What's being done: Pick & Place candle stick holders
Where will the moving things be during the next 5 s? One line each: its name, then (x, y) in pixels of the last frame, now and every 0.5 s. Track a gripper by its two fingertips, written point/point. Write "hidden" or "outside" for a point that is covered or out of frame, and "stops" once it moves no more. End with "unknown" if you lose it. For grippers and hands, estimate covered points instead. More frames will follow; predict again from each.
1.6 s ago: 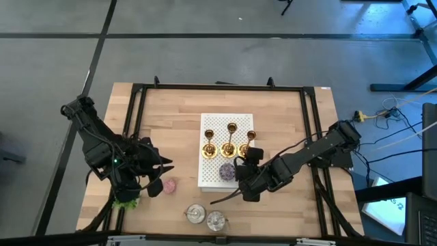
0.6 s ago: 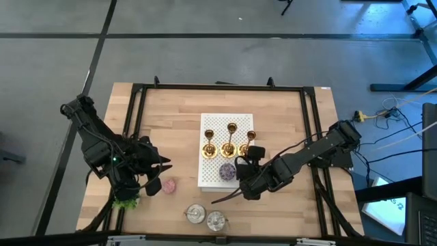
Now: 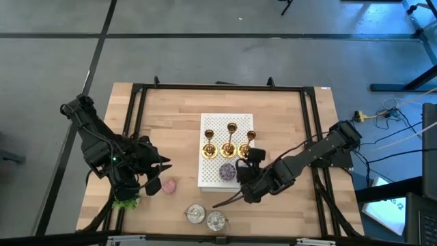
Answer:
robot's left gripper: (171, 161)/(172, 165) (171, 160)/(172, 165) (172, 158)/(173, 162) (172, 158)/(173, 162) (171, 158)/(173, 162) (171, 158)/(173, 162) (172, 157)/(173, 161) (172, 154)/(174, 158) (174, 155)/(176, 159) (179, 202)/(179, 207) (177, 192)/(179, 195)
robot's right gripper: (242, 182)/(245, 162) (245, 178)/(248, 157) (246, 180)/(248, 159) (245, 179)/(247, 158) (245, 182)/(247, 161) (244, 183)/(246, 162) (250, 180)/(253, 159) (256, 197)/(258, 175) (273, 176)/(277, 153) (282, 186)/(274, 162) (295, 204)/(278, 181)

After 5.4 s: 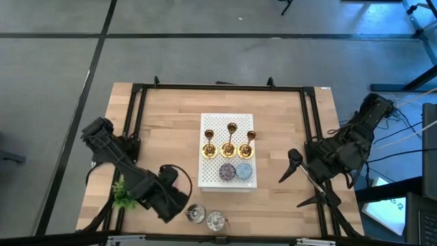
robot's left gripper: (168, 189)/(173, 192) (161, 189)/(177, 193) (162, 188)/(178, 192) (163, 185)/(178, 189) (163, 187)/(178, 192) (172, 179)/(185, 186) (175, 172)/(188, 179) (174, 175)/(187, 182) (176, 175)/(187, 183) (176, 179)/(186, 186) (174, 180)/(183, 191)

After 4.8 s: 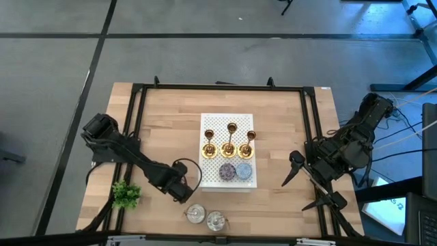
pink patterned candle tin: hidden (180, 180) hidden hidden hidden hidden hidden (210, 173) stops
robot's left gripper: (173, 180)/(182, 189) (180, 174)/(186, 186) (196, 162)/(198, 177) (207, 162)/(209, 177) (209, 166)/(212, 180) (210, 165)/(214, 180) (209, 165)/(214, 180) (208, 162)/(214, 179) (202, 166)/(208, 184) (195, 167)/(201, 180) (200, 169)/(205, 180)
robot's right gripper: (302, 210)/(282, 186) (295, 205)/(278, 181) (286, 200)/(272, 175) (282, 202)/(269, 177) (282, 203)/(270, 177) (284, 205)/(271, 179) stops

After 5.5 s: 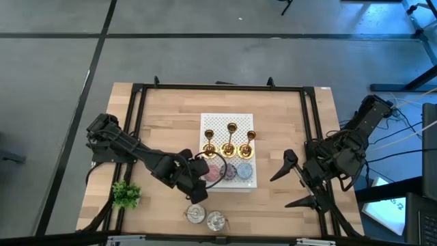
silver glass candle: (195, 214) (195, 214) (195, 214) (195, 214) (195, 214) (195, 214) (193, 213) hidden (177, 207) (182, 205) (184, 205)
robot's left gripper: (201, 171)/(205, 181) (190, 174)/(195, 184) (187, 196)/(194, 204) (197, 225)/(203, 232) (192, 212)/(196, 216) (191, 210)/(193, 212) (184, 205)/(184, 206) (178, 198)/(178, 198) (185, 192)/(185, 192) (180, 192)/(181, 202) (179, 194)/(180, 212)
robot's right gripper: (285, 206)/(271, 181) (287, 209)/(272, 183) (295, 217)/(276, 193) (297, 220)/(277, 197) (299, 220)/(278, 197) (300, 221)/(279, 198) (301, 221)/(280, 198) (301, 221)/(280, 198) (299, 218)/(279, 195) (287, 206)/(273, 182) (282, 200)/(271, 175)

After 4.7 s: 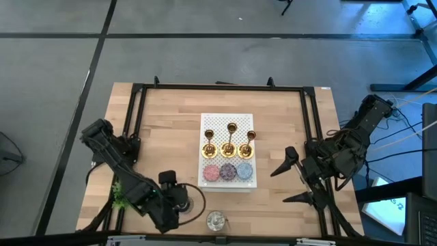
robot's left gripper: (180, 192)/(181, 207) (180, 196)/(181, 214) (183, 193)/(182, 215) (184, 193)/(183, 215) (185, 193)/(183, 214) (184, 196)/(183, 216) (184, 196)/(183, 216) (190, 205)/(190, 226) (185, 208)/(184, 228) (185, 208)/(184, 227) (189, 211)/(190, 229)
robot's right gripper: (283, 201)/(271, 176) (282, 200)/(271, 175) (279, 202)/(269, 178) (278, 205)/(268, 181) (280, 207)/(268, 182) (279, 209)/(267, 185) stops

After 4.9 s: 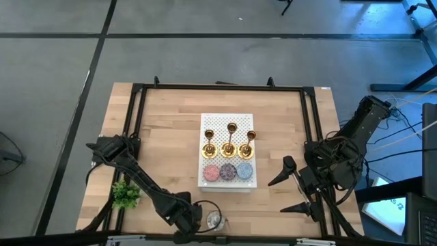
silver glass candle: hidden hidden (173, 187) hidden (184, 124) (196, 120) (209, 116) (214, 115) (229, 114) stops
robot's left gripper: (189, 212)/(189, 231) (183, 203)/(187, 220) (165, 183)/(174, 197) (167, 143)/(177, 156) (176, 123)/(184, 134) (192, 107)/(199, 119) (204, 109)/(208, 122) (204, 110)/(208, 123) (205, 118)/(208, 125) (202, 105)/(205, 109) (219, 102)/(220, 104)

